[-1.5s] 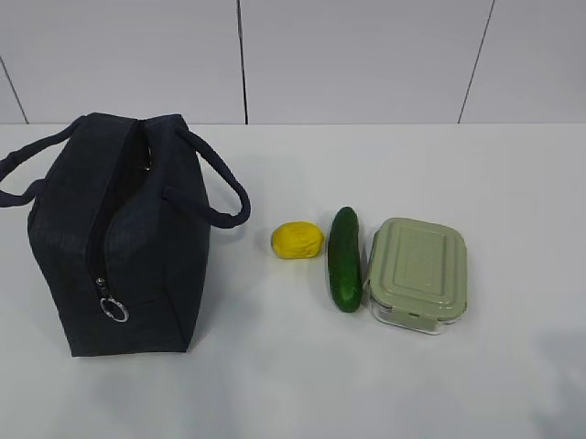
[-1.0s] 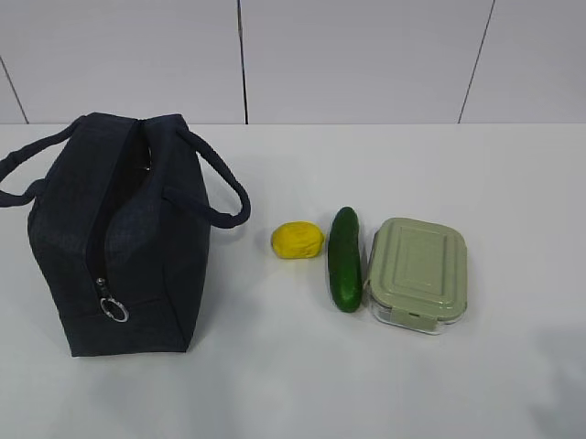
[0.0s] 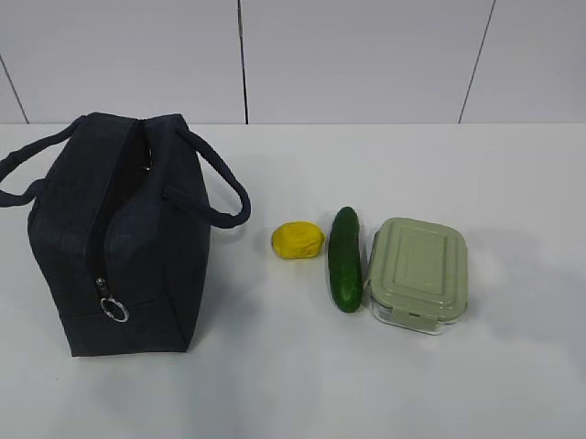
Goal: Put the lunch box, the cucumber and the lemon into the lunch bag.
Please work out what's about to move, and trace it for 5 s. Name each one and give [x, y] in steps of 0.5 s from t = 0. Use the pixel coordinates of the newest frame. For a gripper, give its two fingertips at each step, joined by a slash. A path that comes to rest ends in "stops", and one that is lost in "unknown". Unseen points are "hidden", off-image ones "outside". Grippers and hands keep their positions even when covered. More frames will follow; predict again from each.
robot's right gripper: outside [530, 282]/[569, 285] [442, 269]/[471, 283] [494, 231]/[511, 254] [500, 241]/[518, 265] [486, 247]/[509, 280] [472, 249]/[492, 282] [464, 255]/[482, 288] [438, 267]/[456, 297] [422, 265]/[444, 293] [422, 264]/[443, 289]

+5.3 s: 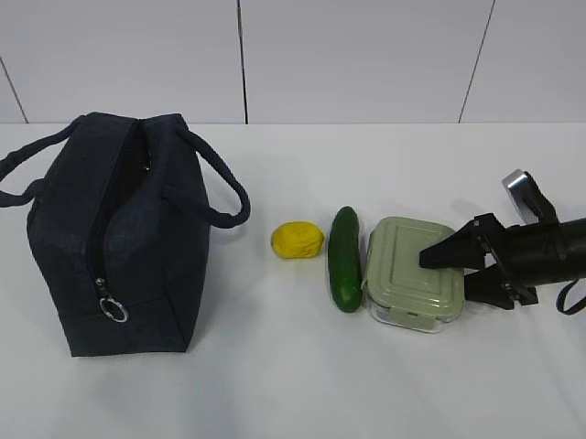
lunch box with green lid: [414, 273] [409, 273] [405, 273] [403, 274] [404, 275] [404, 275] [404, 275] [401, 272] [400, 271] [404, 254] [409, 235]
green cucumber: [344, 260] [344, 260] [342, 259] [337, 257] stops
robot's right gripper: [422, 264]/[443, 289] [421, 265]/[441, 289] [422, 269]/[439, 289] [423, 271]/[437, 288] [423, 270]/[437, 287] [423, 269]/[436, 286] [423, 269]/[436, 285] [420, 266]/[432, 283] [419, 264]/[431, 281] [423, 251]/[435, 268] [428, 233]/[440, 250]

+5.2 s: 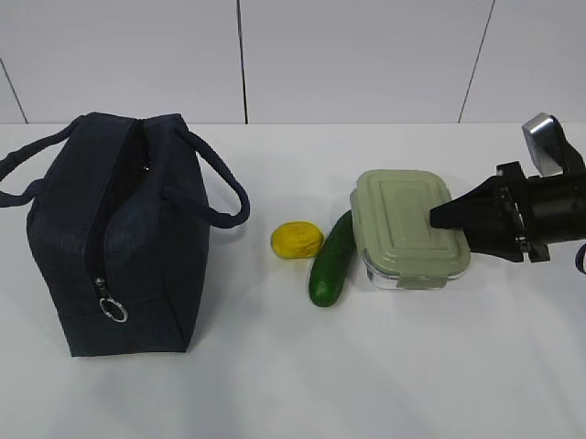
dark blue lunch bag: [120, 233] [120, 233] [120, 233] [120, 233] [120, 233] [119, 234] [123, 232] [147, 216] [129, 204] [122, 201] [127, 205]
lunch box with green lid: [410, 229] [415, 194] [419, 168] [385, 124] [341, 106] [316, 92] [291, 79] [274, 73] [251, 131] [226, 165] [199, 174]
robot's left gripper: outside outside outside outside outside outside/[39, 156] [54, 186]/[69, 183] [107, 159]/[107, 159] [137, 128]/[137, 128] [148, 121]/[148, 121] [148, 120]/[148, 120]
robot's right gripper: [430, 223]/[442, 240] [436, 188]/[447, 208] [442, 159]/[452, 181] [402, 112]/[413, 136] [358, 105]/[370, 129] [321, 96]/[335, 123] [321, 69]/[333, 100] [304, 64]/[317, 96] [264, 119]/[279, 148] [263, 168]/[278, 194] [220, 144]/[237, 169]

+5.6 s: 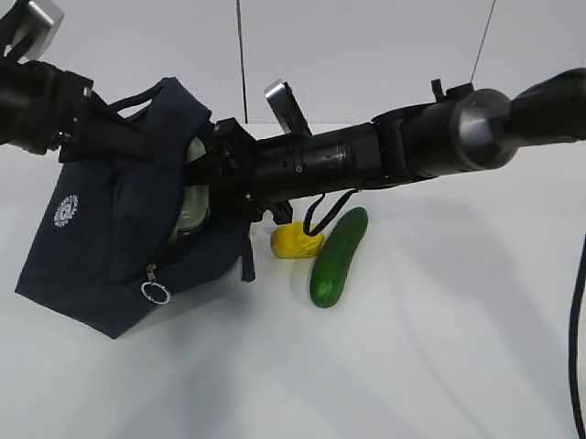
dark blue lunch bag: [134, 211] [129, 218] [125, 225] [123, 224] [118, 222] [114, 220] stops
lunch box with green lid: [165, 186] [162, 193] [160, 201] hidden [139, 222] [133, 228] stops
robot's left gripper: [158, 153]/[158, 153] [159, 172]/[159, 172] [159, 172]/[159, 172] [158, 172]/[158, 172] [142, 174]/[142, 174] [109, 170]/[109, 170] stops
robot's right gripper: [174, 181]/[193, 202] [173, 200]/[191, 219] [175, 201]/[194, 221] [165, 192]/[188, 219] [165, 205]/[190, 228] [192, 193]/[226, 208] [286, 211]/[328, 217] [341, 209]/[384, 213] [330, 218]/[370, 226] [326, 230]/[364, 237] [325, 238]/[362, 245]

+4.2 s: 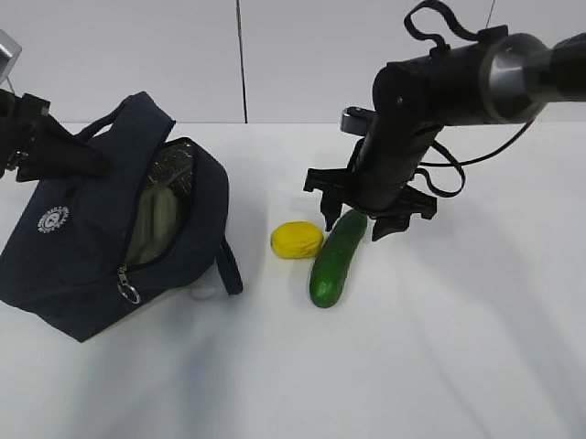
green cucumber: [337, 257] [337, 257] [336, 257] [345, 258] [323, 251] [250, 212] [192, 184] [179, 180] [166, 192] hidden hidden
yellow lemon: [298, 240] [298, 240] [296, 240] [296, 240] [290, 240] stops
robot's left gripper: [108, 170]/[108, 170] [108, 170]/[108, 170] [108, 171]/[108, 171] [108, 171]/[108, 171] [107, 171]/[108, 171] [106, 172]/[106, 172] [110, 164]/[110, 164] [114, 161]/[114, 161] stops
robot's right gripper: [329, 226]/[368, 234] [326, 234]/[364, 241] [325, 238]/[362, 245] [334, 242]/[357, 246] [318, 232]/[340, 236] [230, 194]/[251, 201] [173, 159]/[192, 173] [170, 158]/[186, 173] [160, 166]/[175, 182] [142, 166]/[166, 190] [150, 185]/[181, 202]

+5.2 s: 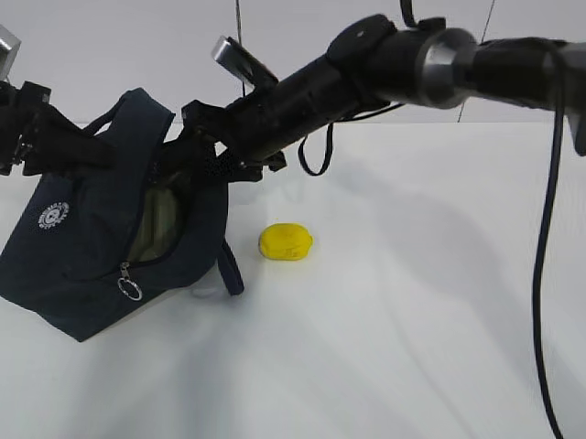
robot's left gripper: [114, 160]/[114, 160] [113, 164]/[113, 163] [111, 168]/[111, 168] [107, 176]/[107, 176] [105, 178]/[105, 177] stops
robot's right gripper: [163, 170]/[195, 181] [250, 179]/[277, 166] [259, 184]/[276, 163] [259, 203]/[273, 179] [272, 215]/[283, 190] [271, 233]/[285, 203] [276, 251]/[283, 218] [277, 265]/[282, 232] [275, 262]/[281, 229] [276, 267]/[282, 234] [276, 263]/[285, 246]

